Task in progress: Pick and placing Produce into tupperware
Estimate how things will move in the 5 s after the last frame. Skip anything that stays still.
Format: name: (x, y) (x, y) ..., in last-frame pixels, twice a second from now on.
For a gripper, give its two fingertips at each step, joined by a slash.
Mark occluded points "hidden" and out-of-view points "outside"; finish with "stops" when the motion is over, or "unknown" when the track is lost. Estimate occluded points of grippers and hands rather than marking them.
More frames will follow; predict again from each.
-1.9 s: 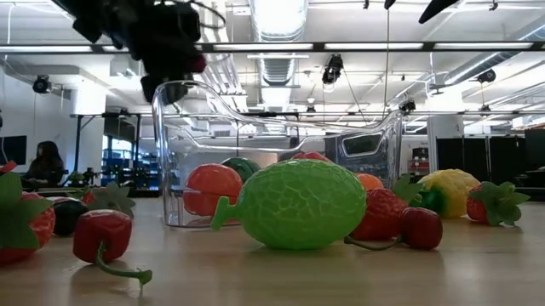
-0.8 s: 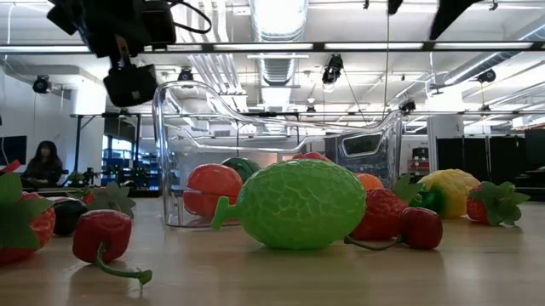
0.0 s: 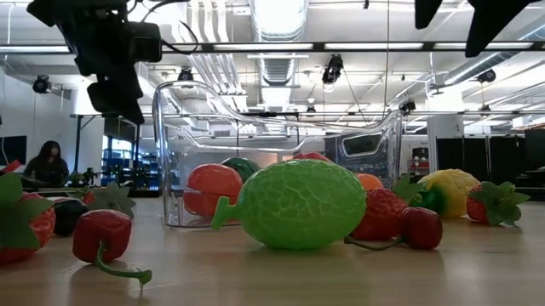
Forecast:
red toy tomato with green leaves: (494, 204) (494, 204) (494, 204) (494, 204) (494, 204) (494, 204) (499, 204) (507, 204) (507, 204) (472, 202) (470, 204)
robot's left gripper: (142, 121)/(141, 98) (148, 120)/(149, 96) (146, 121)/(151, 96) (151, 131)/(157, 110) (152, 141)/(155, 124) stops
robot's right gripper: (424, 31)/(472, 56) (449, 14)/(475, 69) (432, 55)/(474, 102) (455, 104)/(532, 134) (435, 78)/(462, 118) (443, 103)/(441, 125) (478, 167)/(454, 162) (475, 189)/(441, 173) (451, 186)/(430, 173) (453, 197)/(432, 181) (458, 208)/(435, 193)

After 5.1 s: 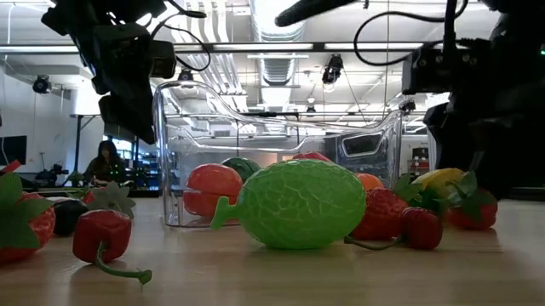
yellow toy pineapple: (442, 193) (439, 193) (437, 173) (417, 67) hidden hidden hidden hidden hidden hidden hidden
red toy tomato with green leaves: (471, 204) (474, 205) (489, 208) stops
clear plastic container: (277, 165) (277, 165) (277, 165) (277, 165) (277, 165) (277, 165) (277, 165) (279, 165) (288, 164) (293, 164) (293, 164)
robot's left gripper: (154, 142)/(157, 126) (154, 142)/(157, 126) (154, 142)/(157, 126) (154, 142)/(157, 125) (153, 142)/(156, 126) (142, 138)/(140, 123) (135, 144)/(128, 132) (163, 139)/(165, 123) (152, 159)/(170, 140) (134, 145)/(151, 127) (94, 182)/(105, 175)
robot's right gripper: (461, 216)/(437, 199) (455, 216)/(436, 202) (460, 200)/(452, 198) (443, 69)/(433, 89) (330, 63)/(337, 75) (311, 52)/(327, 71) (286, 23)/(310, 47) (377, 90)/(395, 98) (409, 124)/(417, 124) (422, 104)/(432, 106) (444, 88)/(459, 98)

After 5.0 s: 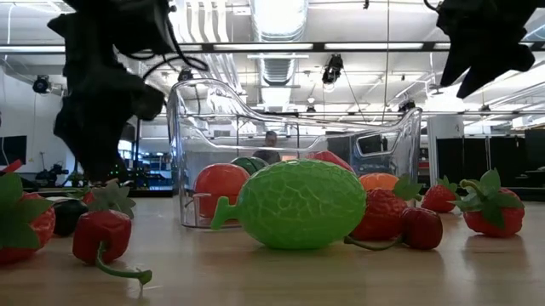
red toy strawberry: (88, 201) (88, 201) (133, 143) (179, 85) (212, 57) (228, 126) hidden hidden hidden hidden hidden
robot's left gripper: (94, 182)/(105, 175) (88, 205)/(97, 206) (86, 206)/(90, 207) (140, 140)/(146, 136) (220, 72)/(223, 54) (235, 82)/(244, 42) (238, 83)/(246, 36) (231, 88)/(239, 43) (227, 94)/(235, 52) (225, 101)/(234, 60) (225, 102)/(233, 62)
robot's right gripper: (444, 88)/(459, 98) (437, 94)/(452, 103) (433, 100)/(448, 108) (431, 100)/(447, 109) (431, 99)/(446, 108) (436, 99)/(451, 109) (477, 128)/(470, 133) (451, 167)/(438, 164) (440, 173)/(419, 164) (457, 192)/(432, 183) (455, 215)/(431, 203)

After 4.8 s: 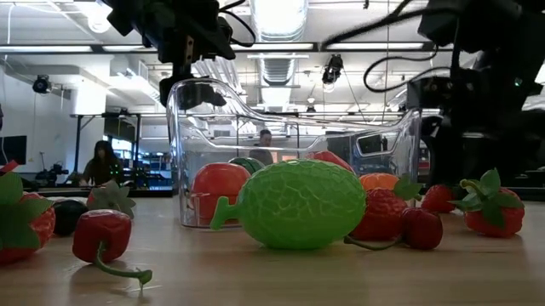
red toy strawberry: (440, 197) (442, 198) (446, 175) hidden hidden hidden hidden hidden hidden hidden hidden
robot's left gripper: (225, 102)/(233, 62) (224, 102)/(233, 62) (225, 102)/(233, 61) (224, 101)/(229, 60) (206, 101)/(208, 57) (181, 123)/(193, 86) (128, 156)/(154, 137) (102, 203)/(133, 197) (105, 214)/(130, 213) (113, 213)/(124, 213) (131, 199)/(136, 198)
robot's right gripper: (457, 210)/(432, 199) (442, 209)/(426, 200) (444, 205)/(433, 199) (394, 69)/(394, 79) (337, 67)/(341, 85) (352, 56)/(363, 64) (389, 84)/(400, 86) (394, 98)/(405, 100) (391, 97)/(402, 99) stops

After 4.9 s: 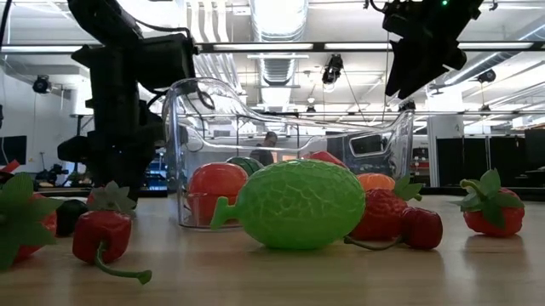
robot's left gripper: (124, 209)/(130, 209) (203, 89)/(206, 83) (264, 37)/(267, 27) (285, 49)/(299, 11) (280, 41)/outside (194, 16)/outside (168, 48)/(165, 12) (177, 63)/(174, 27) stops
robot's right gripper: (388, 96)/(400, 99) (387, 96)/(399, 98) (390, 97)/(398, 100) (390, 97)/(399, 101) (424, 76)/(422, 84) (433, 44)/(442, 72) (484, 79)/(471, 92) outside/(522, 126) (543, 166)/(496, 152) (518, 207)/(486, 185) (528, 251)/(484, 224)

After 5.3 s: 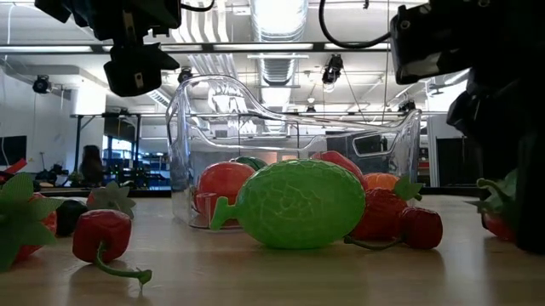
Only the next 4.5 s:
red toy tomato with green leaves: (508, 210) (520, 211) (447, 53) hidden hidden hidden hidden hidden hidden hidden
robot's left gripper: (177, 65)/(175, 29) (177, 65)/(175, 29) (175, 52)/(170, 15) (175, 44)/(172, 7) (220, 78)/(229, 53) (235, 146)/(252, 129) (242, 160)/(258, 152) (245, 167)/(260, 160) (246, 184)/(262, 178) (252, 185)/(269, 179)
robot's right gripper: (527, 251)/(492, 230) (526, 241)/(507, 230) (395, 34)/(406, 53) (326, 75)/(345, 87) (341, 67)/(365, 75) (357, 71)/(379, 74) (361, 84)/(384, 84) (364, 88)/(386, 88) stops

